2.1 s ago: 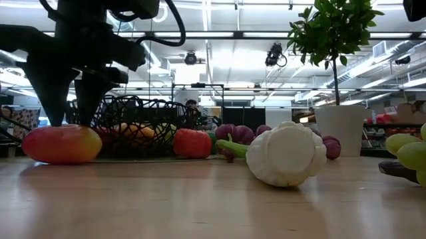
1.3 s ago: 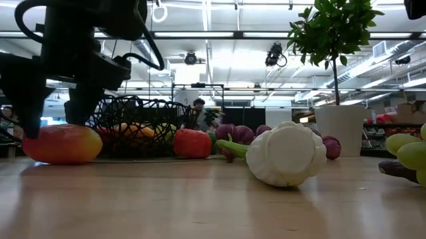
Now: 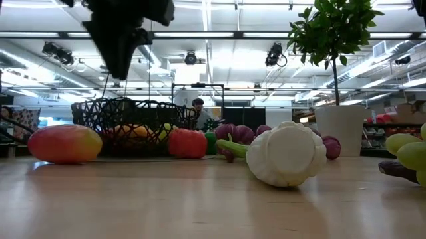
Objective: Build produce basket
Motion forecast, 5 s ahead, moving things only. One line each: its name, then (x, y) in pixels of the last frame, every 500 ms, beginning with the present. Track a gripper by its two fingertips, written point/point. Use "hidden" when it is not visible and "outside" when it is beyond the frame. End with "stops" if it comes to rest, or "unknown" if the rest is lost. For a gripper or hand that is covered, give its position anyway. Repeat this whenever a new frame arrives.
red-yellow mango: (65, 144) (65, 144) (61, 144) (61, 143) (73, 126) (143, 63) (154, 65) (162, 75) (174, 75) (181, 73) (187, 71)
robot's left gripper: (122, 79)/(116, 78) (89, 106)/(68, 100) (71, 142)/(26, 140) (72, 153)/(33, 154) (73, 134)/(44, 134) (156, 55)/(151, 52) (149, 74)/(149, 76) (166, 83)/(174, 83) (165, 82)/(169, 81) (178, 79)/(186, 78) (186, 76)/(195, 75)

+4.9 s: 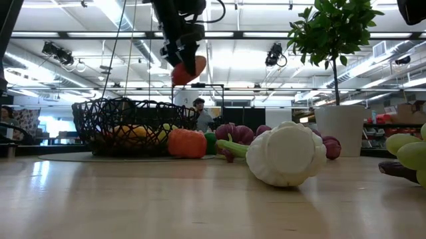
red-yellow mango: (188, 71) (176, 81) (155, 103) (147, 122) (146, 125) stops
robot's left gripper: (186, 77)/(195, 75) (168, 81)/(175, 80) (147, 83)/(156, 81) (148, 83)/(157, 81) (143, 79)/(153, 75) (133, 69)/(144, 67) (124, 65)/(143, 60) (107, 39)/(120, 22) (92, 8)/outside (94, 5)/outside (8, 35)/outside

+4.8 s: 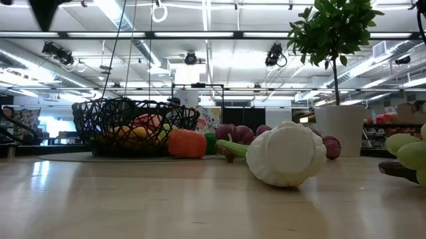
robot's left gripper: (44, 32)/(4, 3) outside outside outside outside outside outside outside/(2, 107) outside outside outside

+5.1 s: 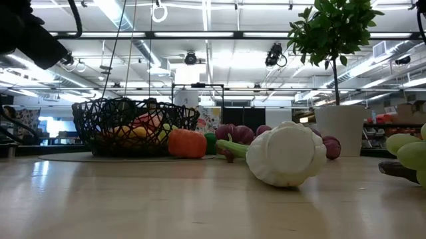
round orange: hidden hidden (0, 137) (0, 138) (13, 139) (89, 93) (157, 54) (163, 108) (164, 121) stops
robot's left gripper: outside outside outside outside outside (78, 114)/(96, 100) (150, 66)/(166, 59) (148, 84)/(159, 82) (161, 65)/(172, 61) (168, 19)/(180, 3) outside
robot's right gripper: outside outside outside outside outside outside outside outside (308, 46)/(324, 71) (270, 96)/(288, 114) (332, 88)/(341, 111)

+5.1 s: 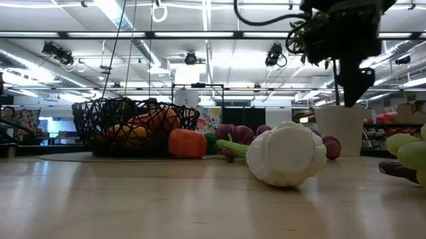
dark banana: (422, 173) (422, 173) (422, 173) (423, 173) (425, 172) (398, 144) (283, 53) (191, 64) (161, 100) (142, 122) (142, 123)
robot's right gripper: (345, 83)/(349, 106) outside/(390, 108) outside outside outside outside (290, 73)/(287, 81) (179, 65)/(185, 72) (163, 89)/(173, 97) (193, 96)/(208, 102) (209, 113)/(220, 116)

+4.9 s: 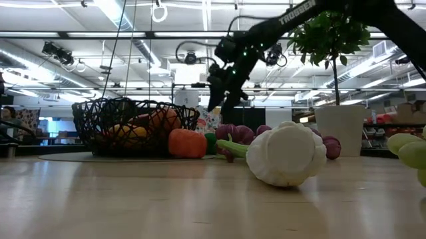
green bell pepper: (210, 143) (210, 143) (210, 143) (210, 143) (211, 137) (213, 121) (215, 104) (207, 103) (196, 105) (185, 107) (183, 108)
robot's left gripper: outside outside outside outside outside outside (150, 4)/outside (149, 5)/outside (149, 5)/outside (146, 7)/outside (146, 9)/outside
robot's right gripper: (208, 109)/(220, 113) (209, 122)/(214, 123) (212, 129)/(217, 131) (219, 141)/(224, 141) (213, 139)/(219, 140) (218, 136)/(221, 137) (220, 104)/(225, 106) (196, 74)/(201, 81) (196, 84)/(205, 88) (209, 99)/(223, 104) (196, 112)/(211, 121)

